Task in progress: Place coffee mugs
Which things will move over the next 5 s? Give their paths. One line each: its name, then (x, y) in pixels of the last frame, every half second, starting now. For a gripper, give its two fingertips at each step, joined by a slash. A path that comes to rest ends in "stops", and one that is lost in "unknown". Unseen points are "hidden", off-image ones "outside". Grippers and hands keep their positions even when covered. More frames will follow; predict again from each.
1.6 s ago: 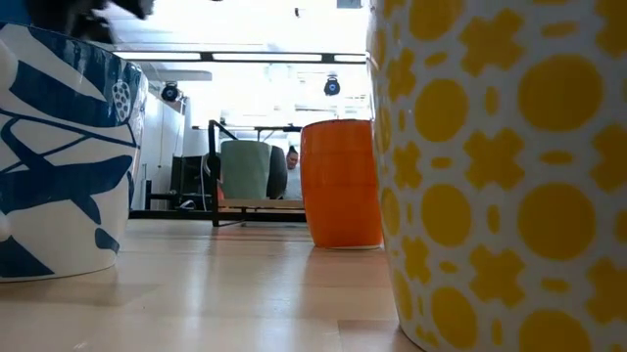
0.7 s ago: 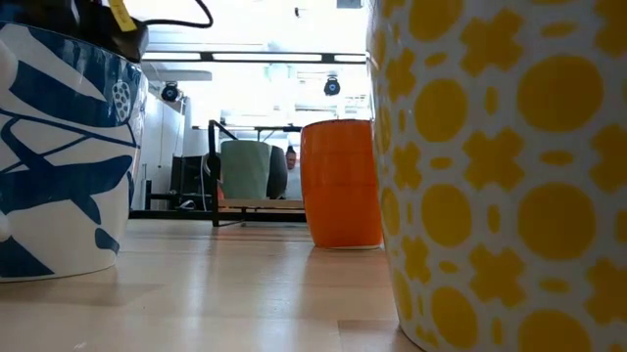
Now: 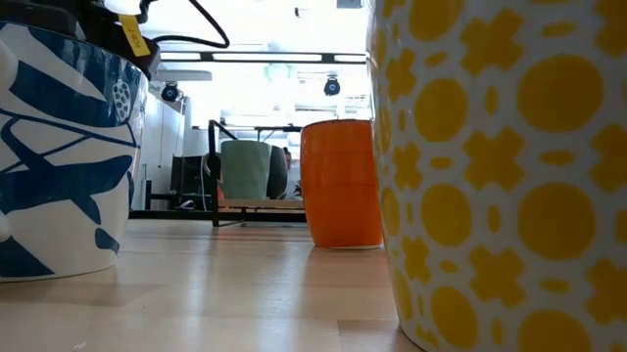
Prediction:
orange and white mug: (349, 184) (349, 184) (349, 184) (349, 184) (349, 184) (350, 184) (351, 184) (351, 184) (337, 183) (326, 167) (346, 129)
robot's left gripper: (70, 148)/(64, 146) (87, 103)/(82, 97) (80, 95)/(75, 89) (80, 96)/(74, 90) (84, 96)/(78, 92) (84, 96)/(78, 92) (85, 96)/(78, 91) (85, 96)/(78, 91) (89, 97)/(83, 92) (97, 97)/(92, 94) (98, 98)/(92, 94)
robot's right gripper: (410, 85)/(409, 93) (383, 113)/(381, 120) (334, 124)/(333, 134) (337, 159)/(337, 166) (333, 180)/(330, 184) (320, 175)/(312, 178) (320, 190)/(311, 192) (322, 206)/(313, 206) (313, 204)/(313, 204) (312, 173)/(312, 173) (344, 118)/(344, 118)

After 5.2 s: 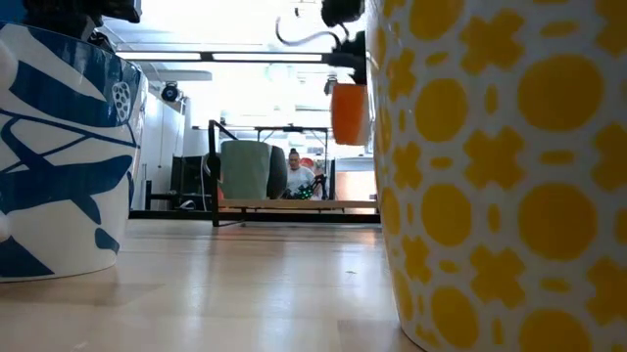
orange and white mug: (355, 114) (382, 142) (351, 156) (353, 156) (356, 156) (362, 163) (366, 167) (365, 168) (362, 168) stops
robot's right gripper: (365, 125)/(365, 125) (391, 148)/(391, 148) (358, 165)/(358, 165) (351, 164)/(351, 164) (353, 165)/(353, 165) (362, 170)/(362, 170) (365, 177)/(365, 177) (364, 177)/(364, 177) (362, 177)/(362, 177) (359, 174)/(360, 173) (355, 137)/(356, 138)

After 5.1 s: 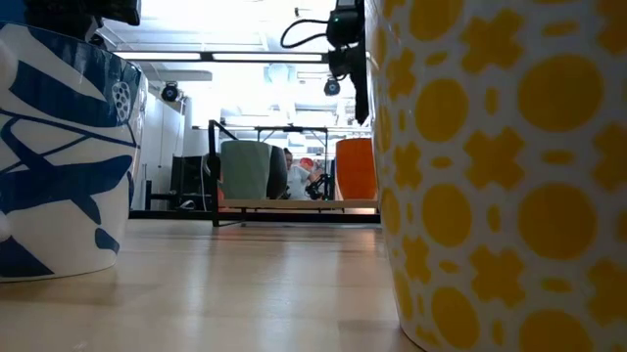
robot's right gripper: (359, 130)/(360, 132) (386, 146)/(386, 147) (371, 162)/(371, 162) (362, 162)/(362, 162) (357, 163)/(358, 163) (352, 171)/(353, 171) (354, 173)/(354, 173) (366, 174)/(366, 174) (362, 174)/(362, 174) stops

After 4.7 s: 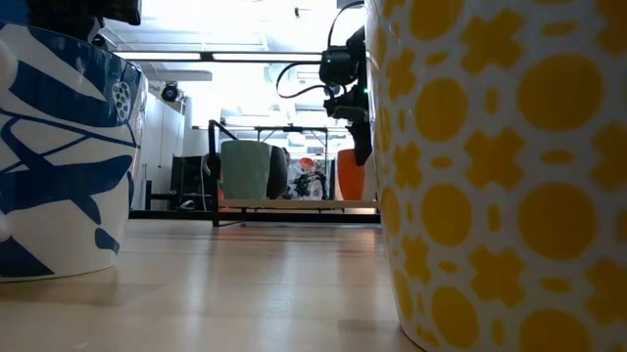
robot's left gripper: (100, 98)/(96, 94) (100, 98)/(96, 94) (100, 98)/(96, 94) (100, 98)/(96, 94) (100, 98)/(97, 94) (100, 98)/(97, 94) (104, 97)/(99, 94) (102, 110)/(88, 100) (103, 148)/(77, 145) (110, 179)/(77, 183) (99, 187)/(84, 189)
robot's right gripper: (360, 173)/(360, 173) (361, 173)/(361, 173) (360, 170)/(360, 170) (417, 141)/(417, 142) (439, 61)/(439, 61) (454, 63)/(454, 63) (440, 115)/(440, 115) (433, 115)/(433, 116) (433, 116)/(433, 117) (434, 117)/(434, 118) (437, 124)/(437, 124)

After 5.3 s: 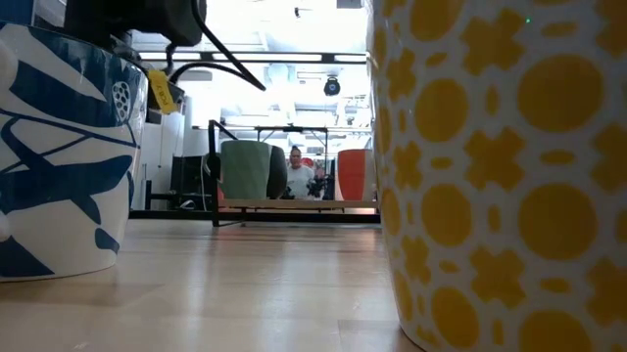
red and white patterned mug: hidden (220, 98) (268, 105) (300, 123) (302, 146) (302, 151) (305, 156) (306, 161) stops
robot's left gripper: (86, 187)/(85, 187) (162, 154)/(162, 154) (287, 103)/(287, 103) (302, 140)/(302, 140) (293, 152)/(293, 152) (296, 153)/(296, 153) (298, 155)/(298, 155) (300, 161)/(300, 161) stops
robot's right gripper: (437, 124)/(437, 124) (440, 130)/(440, 130) (442, 133)/(441, 133) stops

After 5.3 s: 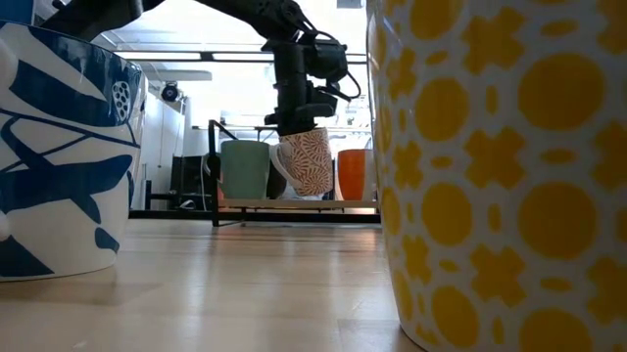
red and white patterned mug: (305, 162) (308, 162) (311, 162) (312, 168) (315, 169) stops
robot's left gripper: (299, 162)/(299, 162) (305, 161)/(305, 161) (305, 161)/(306, 161) (305, 161)/(307, 161) (305, 161)/(308, 161) (307, 159)/(313, 160) (308, 158)/(313, 158) (306, 138)/(314, 139) (326, 119)/(333, 114) (333, 128)/(338, 124) (333, 160)/(337, 158)

